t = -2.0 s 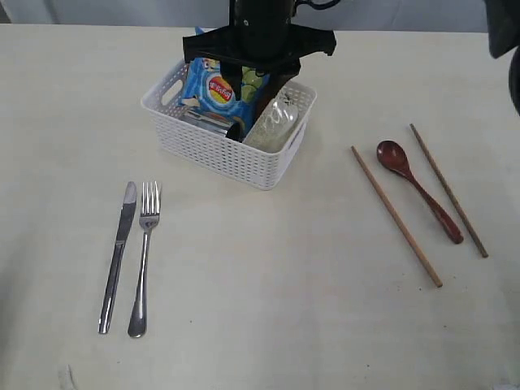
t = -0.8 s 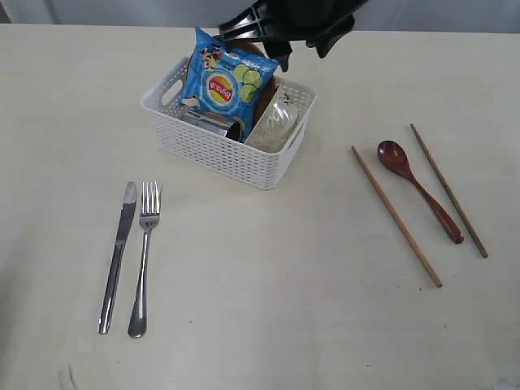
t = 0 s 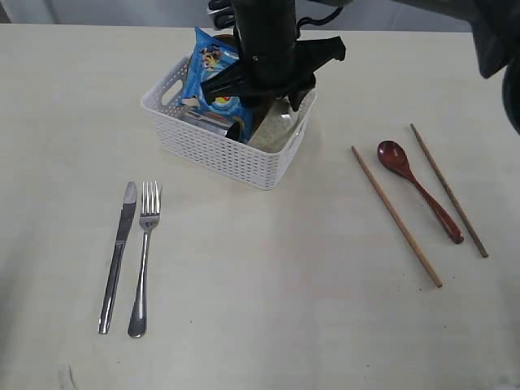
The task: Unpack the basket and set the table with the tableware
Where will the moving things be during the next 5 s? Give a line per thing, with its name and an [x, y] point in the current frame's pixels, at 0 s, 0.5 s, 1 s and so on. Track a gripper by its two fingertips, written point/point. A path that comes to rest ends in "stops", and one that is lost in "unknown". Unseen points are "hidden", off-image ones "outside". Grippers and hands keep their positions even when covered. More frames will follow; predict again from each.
white ceramic bowl: [272, 124] [272, 124] [268, 128] [285, 86] [315, 31] [316, 140] [271, 200] [246, 246] [256, 261] [252, 261] [249, 262]
white plastic basket: [230, 124] [230, 124] [219, 140] [226, 132] [231, 131] stops
blue chip bag: [224, 85] [222, 86] [197, 92] [197, 80] [217, 84] stops
brown round plate: [236, 86] [233, 87] [218, 111] [214, 106] [227, 107] stops
shiny steel cup: [210, 127] [209, 127] [199, 141] [202, 134] [207, 136] stops
robot's right gripper: [261, 118]/[294, 107] [262, 110]/[284, 102] [273, 92]/[276, 91] [293, 45]/[296, 43] outside [361, 82]/[365, 82] [260, 193]/[263, 193] [280, 212]/[282, 212] [278, 226]/[312, 218] [320, 171]/[358, 157] [447, 161]/[487, 153]

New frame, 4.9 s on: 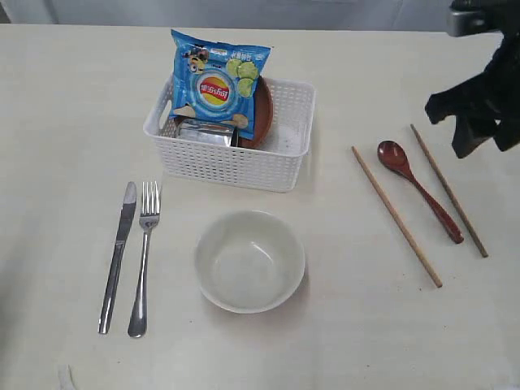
dark red wooden spoon: [417, 187] [417, 187] [417, 187] [416, 181] [387, 169] [330, 252] [307, 247] [283, 246] [279, 253] stops
robot's right gripper: [455, 153]/[497, 146] [414, 190]/[446, 180] [407, 195]/[430, 186] [419, 186]/[424, 184] [381, 175]/[385, 169] [328, 268]/[329, 260] [294, 239]/[295, 232] [280, 257]/[281, 250] [279, 256]/[284, 223] [350, 168]/[369, 140] [377, 158]/[404, 149]

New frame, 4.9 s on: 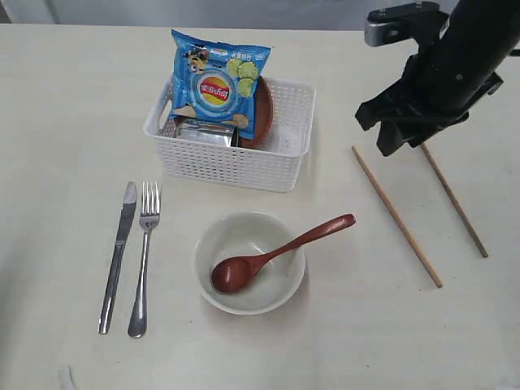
wooden chopstick: [396, 216] [396, 216] [396, 216] [364, 221] [322, 227] [281, 233] [251, 249] [243, 256] stops
robot's right gripper: [380, 151]/[409, 143] [374, 185]/[399, 176] [371, 214]/[395, 204] [383, 212]/[387, 210] [394, 185]/[399, 184] [313, 186]/[318, 186] [233, 247]/[239, 247] [239, 240]/[244, 240] [224, 241]/[260, 240] [252, 183]/[292, 173] [450, 148]/[493, 146]

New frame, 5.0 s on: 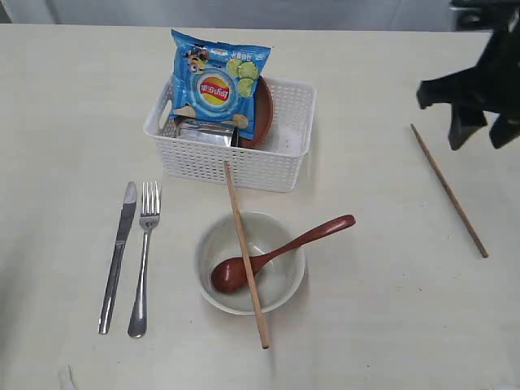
wooden chopstick: [448, 191] [448, 191] [445, 191] [445, 185] [420, 175] [339, 202] [280, 242] [278, 245] [277, 248] [271, 252] [266, 256]
robot's right gripper: [450, 148]/[493, 146] [440, 179]/[475, 176] [431, 198]/[459, 193] [444, 202]/[448, 201] [431, 157]/[436, 158] [309, 200]/[313, 200] [270, 232]/[275, 232] [257, 259]/[261, 258] [276, 244]/[281, 244] [262, 249]/[266, 249] [261, 248]/[266, 248]

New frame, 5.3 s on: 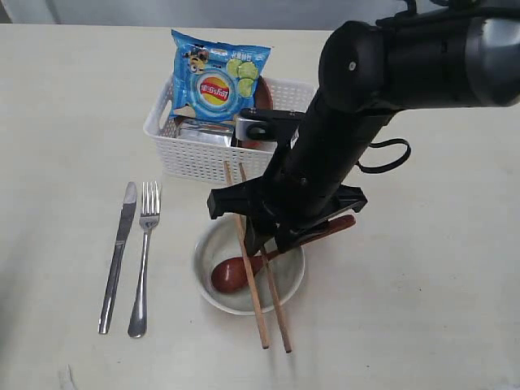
wooden chopstick: [246, 255] [248, 255] [249, 254] [251, 253] [258, 253] stops
white plastic basket: [231, 131] [231, 131] [231, 131] [231, 131] [231, 131] [231, 131] [231, 131] [231, 131] [231, 131] [232, 117] [249, 107]
blue chip bag: [217, 84] [217, 84] [217, 84] [217, 84] [217, 84] [217, 84] [217, 84] [217, 84] [217, 84] [215, 72] [231, 64]
brown round plate: [227, 107] [227, 107] [227, 107] [227, 107] [227, 107] [227, 107] [227, 107] [227, 107] [227, 107] [226, 95] [241, 86]
shiny steel cup: [207, 136] [207, 136] [207, 136] [207, 136] [207, 136] [207, 136] [207, 136] [207, 136] [207, 136] [208, 122] [224, 113]
robot's right gripper: [247, 250]/[279, 247] [228, 247]/[270, 234] [236, 259]/[279, 242] [235, 265]/[278, 248] [246, 263]/[272, 252] [226, 251]/[272, 232] [260, 89]/[313, 78] [287, 104]/[333, 105] [277, 136]/[319, 137] [287, 119]/[288, 119] [340, 101]/[342, 101]

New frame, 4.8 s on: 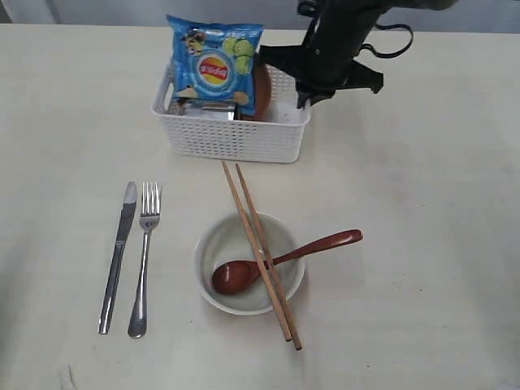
white plastic basket: [233, 108] [273, 105] [297, 103] stops
blue chip bag: [214, 65] [256, 62] [281, 61] [281, 61] [281, 61] [280, 60] [277, 58] [282, 61] [291, 72] [303, 89] [303, 89]
brown round plate: [226, 87] [264, 83] [288, 81] [288, 81] [288, 81] [288, 81] [285, 80] [286, 80] [285, 80] stops
shiny steel cup: [208, 115] [248, 110] [272, 107] [272, 107] [272, 107] [271, 108] [263, 109] [263, 107] [260, 82] [255, 41] [192, 76]
robot's right gripper: [303, 104]/[305, 105] [361, 104]/[364, 105] [358, 92]/[389, 96] [290, 66]/[321, 79] [277, 95]/[307, 107] [266, 98]/[294, 111] [245, 94]/[272, 108] [252, 101]/[255, 102] [250, 71]/[253, 72] [241, 22]/[245, 23] [170, 65]/[174, 64]

